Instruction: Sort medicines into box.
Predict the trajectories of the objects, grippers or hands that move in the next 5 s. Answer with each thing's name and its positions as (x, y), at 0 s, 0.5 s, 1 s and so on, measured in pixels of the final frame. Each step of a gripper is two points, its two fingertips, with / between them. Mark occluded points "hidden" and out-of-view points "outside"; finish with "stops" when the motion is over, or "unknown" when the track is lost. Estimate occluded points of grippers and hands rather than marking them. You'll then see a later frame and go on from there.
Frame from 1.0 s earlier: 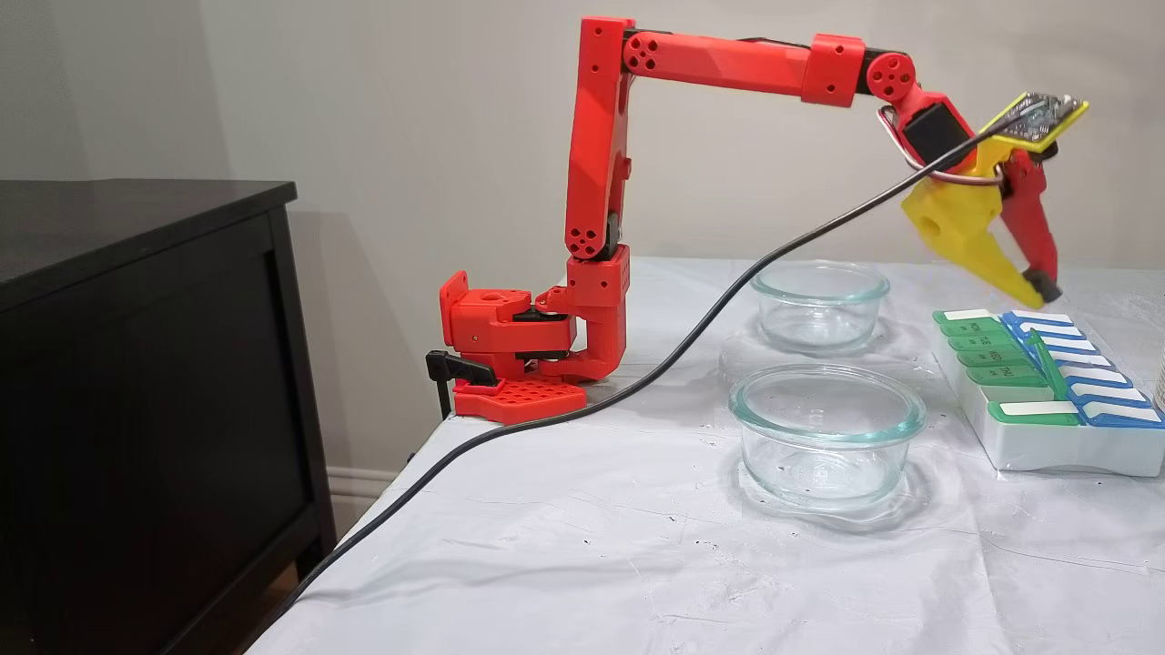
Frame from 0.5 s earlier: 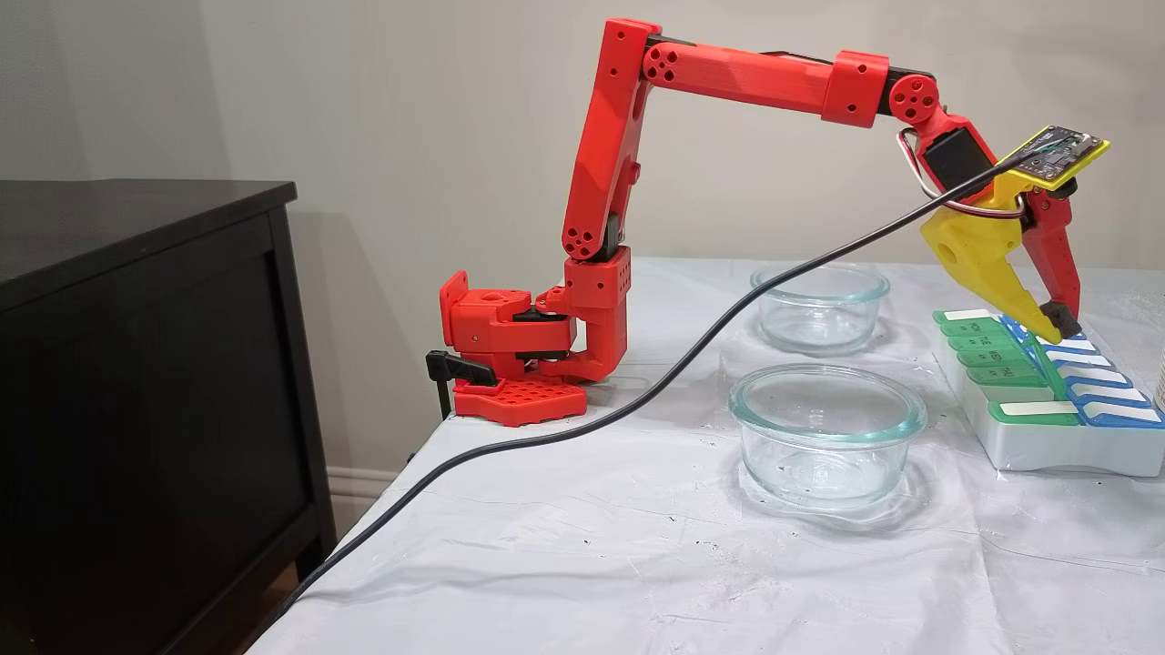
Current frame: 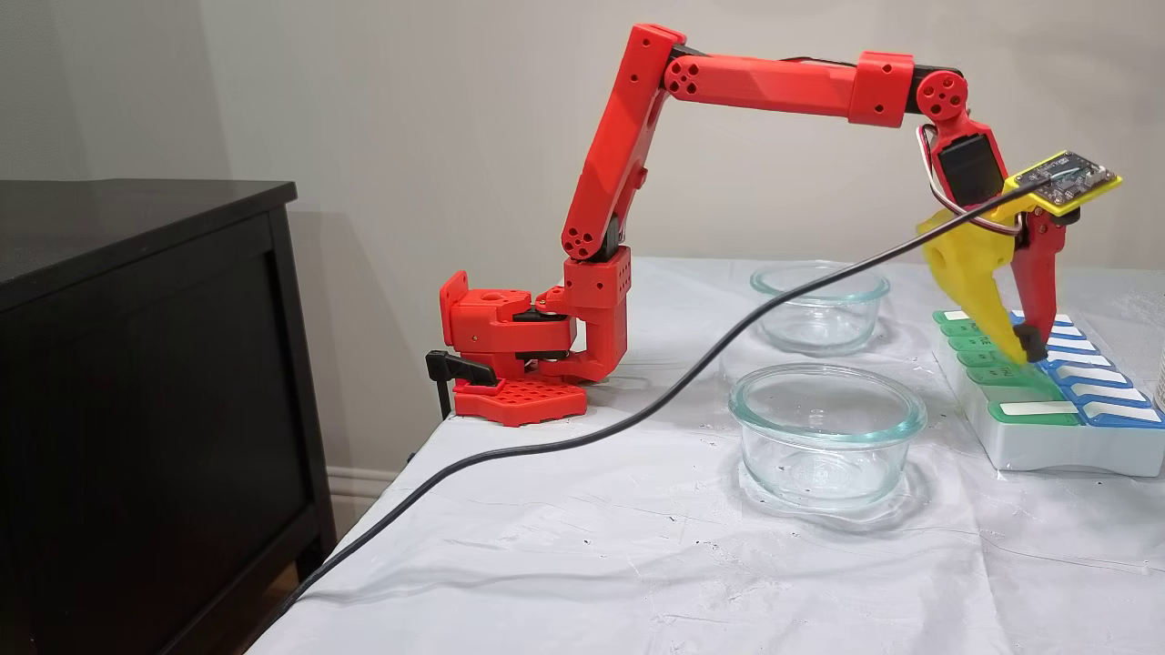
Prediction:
green pill box lid: (1038, 377) (1031, 381) (1024, 385) stops
red and yellow gripper: (1023, 366)/(1039, 358) (1018, 372)/(1033, 365) (1012, 378)/(1027, 372) (1007, 384)/(1021, 378) (998, 355)/(1013, 348) (990, 327)/(1005, 318) (981, 298)/(997, 287) (845, 343)/(859, 334) (708, 388)/(721, 380) stops

